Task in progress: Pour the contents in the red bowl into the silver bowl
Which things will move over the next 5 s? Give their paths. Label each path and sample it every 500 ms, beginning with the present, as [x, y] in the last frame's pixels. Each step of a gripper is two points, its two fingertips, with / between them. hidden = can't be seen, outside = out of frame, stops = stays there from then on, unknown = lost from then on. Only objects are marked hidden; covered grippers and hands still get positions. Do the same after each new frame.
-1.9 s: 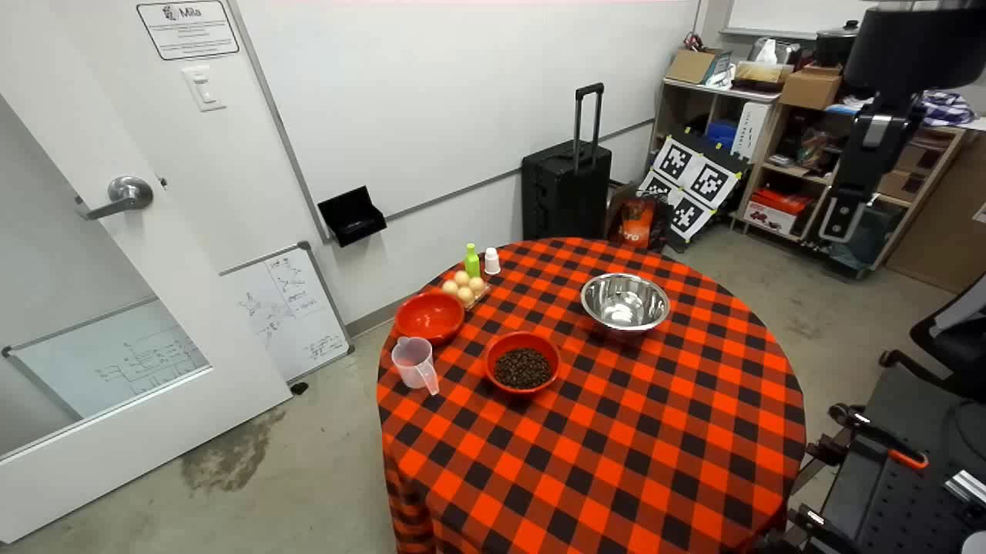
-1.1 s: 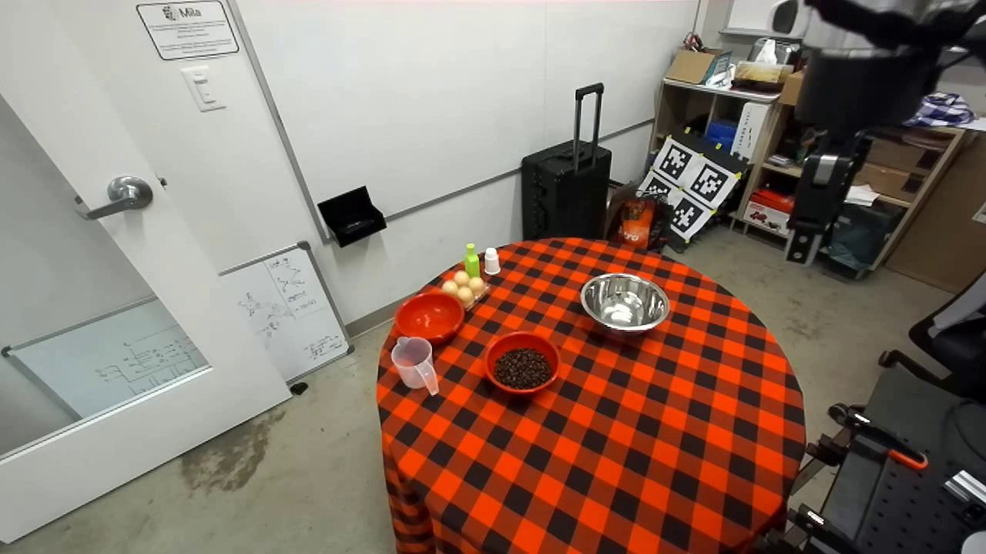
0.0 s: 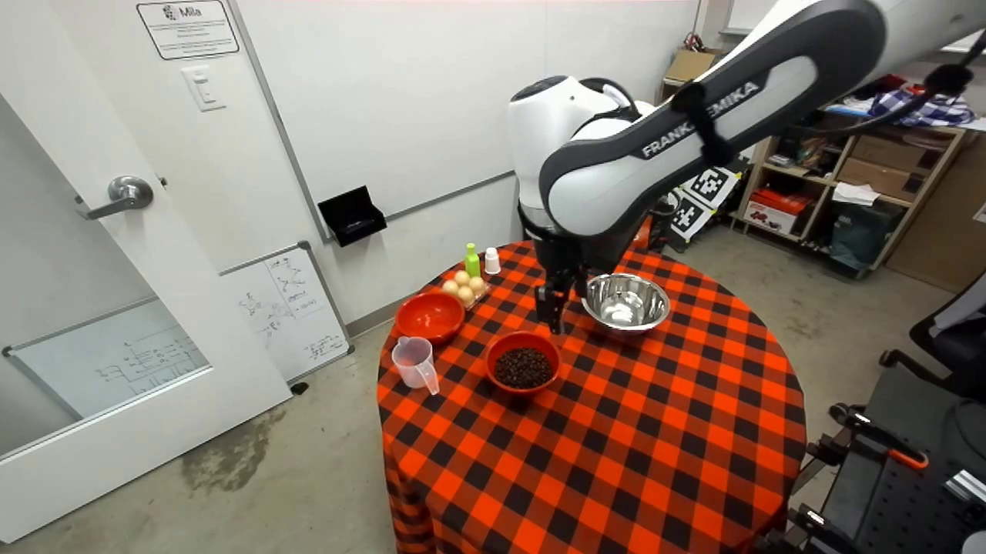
red bowl with dark beans: [522, 365] [522, 365] [522, 365] [522, 365] [522, 365] [521, 363] [521, 360] [531, 344] [543, 326] [547, 313] [552, 295]
gripper: [581, 296]/[558, 331] [540, 340]/[526, 378] [528, 358]/[519, 398] [520, 360]/[510, 398] [522, 377]/[516, 402] [520, 391]/[519, 396] [520, 388]/[519, 393] [530, 365]/[529, 370] [537, 345]/[536, 349] [537, 332]/[535, 337] [536, 311]/[535, 315]

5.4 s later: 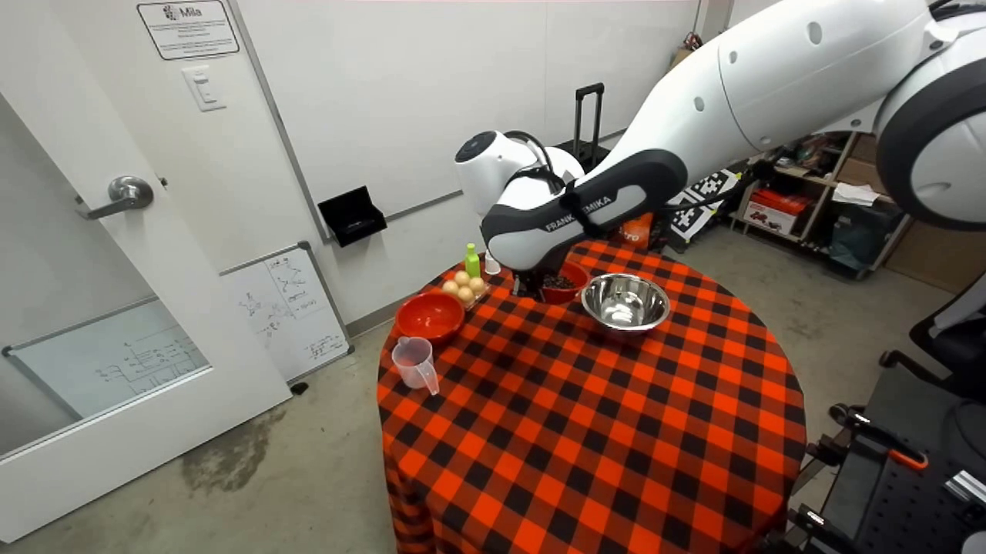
red bowl with dark beans: [556, 282] [591, 285] [608, 294] [605, 297] [598, 288] [600, 282] [605, 279] [609, 276] [613, 274] [613, 279] [612, 290]
gripper: [543, 294]/[541, 298] [580, 291]/[578, 295] [595, 296]/[592, 299] [589, 295]/[585, 296] [586, 280]/[582, 281] [590, 268]/[587, 268] [594, 264]/[592, 263] [602, 261]/[599, 260] [604, 260]/[601, 259] [604, 267]/[601, 266] [598, 282]/[594, 282]

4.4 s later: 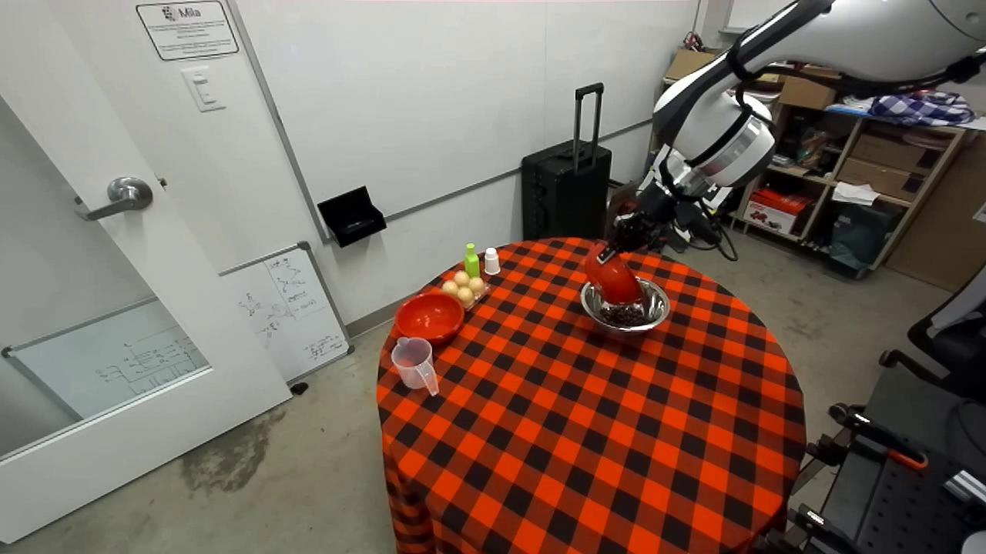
red bowl with dark beans: [613, 277] [612, 289] [615, 296] [618, 303] [621, 309] hidden hidden hidden hidden hidden [555, 349]
gripper: [604, 264]/[601, 263] [598, 279]/[596, 280] [608, 285]/[604, 287] [613, 289]/[610, 292] [592, 318]/[590, 323] [561, 339]/[559, 345] [546, 359]/[545, 364] [545, 365]/[544, 369] [545, 370]/[544, 377] [546, 357]/[540, 387] [560, 329]/[542, 363]

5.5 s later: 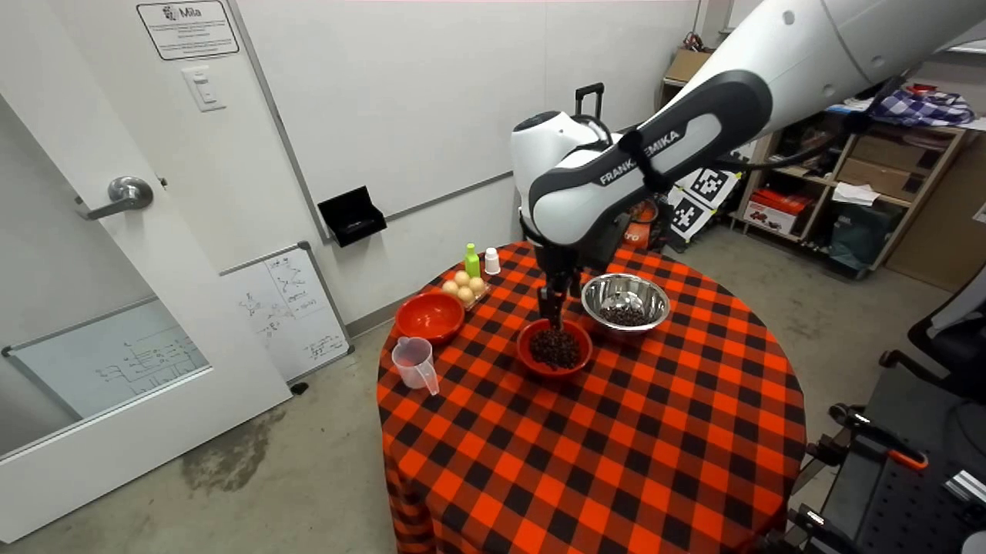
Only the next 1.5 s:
gripper: [576, 296]/[559, 326] [638, 277]/[622, 307] [685, 256]/[663, 280] [698, 253]/[674, 276]

